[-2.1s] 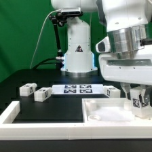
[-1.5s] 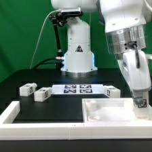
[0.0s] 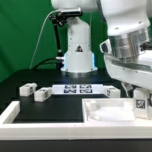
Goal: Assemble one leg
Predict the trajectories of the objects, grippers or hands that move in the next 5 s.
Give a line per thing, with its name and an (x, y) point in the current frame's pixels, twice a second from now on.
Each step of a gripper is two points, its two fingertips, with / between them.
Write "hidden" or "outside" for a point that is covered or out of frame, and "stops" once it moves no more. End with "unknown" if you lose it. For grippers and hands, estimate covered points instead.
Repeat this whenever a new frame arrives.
gripper: (133, 98)/outside (129, 101)/outside (131, 103)/(151, 103) (134, 103)/(147, 104) (134, 102)/(142, 105) (137, 101)/(138, 105) (141, 101)/(138, 105) (144, 98)/(139, 107) (139, 97)/(149, 106) (132, 99)/outside (128, 101)/outside

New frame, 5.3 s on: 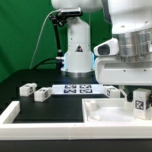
gripper: (132, 101)/(151, 103) (136, 101)/(147, 103) (138, 101)/(144, 104) (144, 101)/(144, 105) (148, 101)/(144, 105) (148, 101)/(143, 106) (141, 99)/(147, 107) (132, 100)/outside (131, 102)/outside (137, 103)/(149, 104) (137, 103)/(146, 105)

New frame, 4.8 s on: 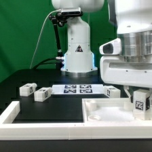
gripper: (137, 103)/(148, 105) (138, 103)/(144, 105) (144, 102)/(143, 106) (146, 102)/(142, 106) (146, 101)/(141, 108) (138, 99)/(150, 106) (132, 100)/outside (129, 102)/outside (136, 103)/(148, 104) (134, 102)/(144, 104) (138, 102)/(141, 105)

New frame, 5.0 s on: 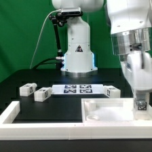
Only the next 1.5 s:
white table leg with tags: (141, 105) (138, 105) (136, 105) (136, 105)
white square tabletop: (117, 112) (114, 110) (113, 110) (113, 111)
gripper: (138, 102)/(141, 105) (139, 102)/(136, 105) (138, 101)/(132, 106) (139, 100)/(131, 107)

